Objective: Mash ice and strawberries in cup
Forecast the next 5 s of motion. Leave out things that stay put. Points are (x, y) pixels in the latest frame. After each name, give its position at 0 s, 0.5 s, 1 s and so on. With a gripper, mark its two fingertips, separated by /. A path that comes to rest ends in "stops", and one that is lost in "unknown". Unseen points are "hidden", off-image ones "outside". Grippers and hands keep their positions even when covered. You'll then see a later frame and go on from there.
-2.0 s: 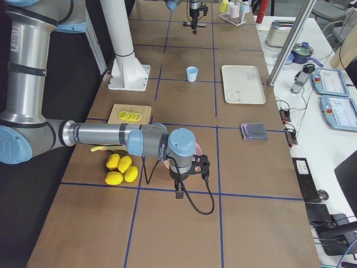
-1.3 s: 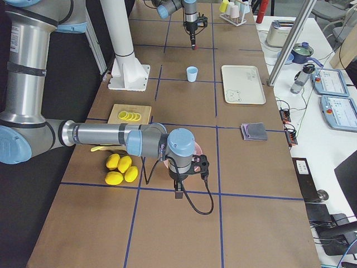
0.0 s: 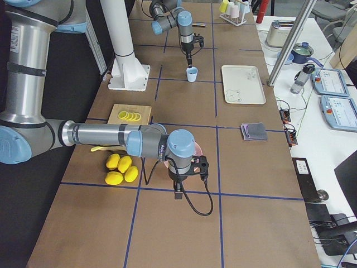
robot's left gripper: (189, 64)/(190, 68) (190, 58)/(190, 65) (199, 38)/(197, 45) (203, 16)/(200, 21) (201, 12)/(198, 17) (201, 16)/(199, 21) (201, 18)/(199, 23) (201, 21)/(200, 26) (200, 23)/(198, 28) stops

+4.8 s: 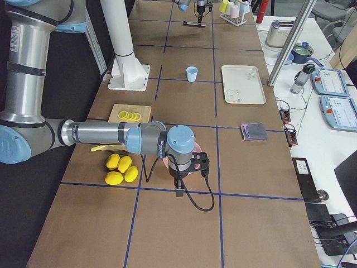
steel muddler with black tip: (194, 24) (201, 23) (208, 21) (213, 23) (206, 37) (200, 45) (196, 52) (192, 58) (190, 61) (189, 61) (191, 55)
robot's left gripper: (199, 26)/(198, 28) (205, 24)/(203, 25) (218, 20)/(216, 21) (219, 23)/(216, 23) (209, 35)/(205, 35) (199, 40)/(195, 41) (198, 46)/(194, 47) (194, 53)/(190, 54) (191, 58)/(187, 59) (196, 53)/(192, 54) (205, 42)/(201, 43)

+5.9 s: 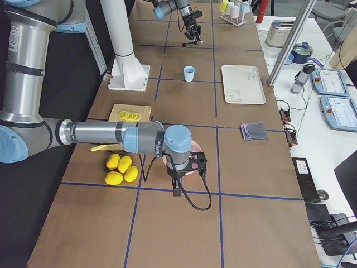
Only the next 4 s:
steel muddler with black tip: (192, 44) (192, 31) (191, 18) (191, 18) (191, 21) (192, 22) stops
robot's left gripper: (199, 43)/(196, 45) (198, 30)/(196, 32) (196, 17)/(196, 19) (197, 20)/(197, 22) (196, 22)/(196, 24) (197, 23)/(196, 26) (199, 12)/(198, 18) outside outside

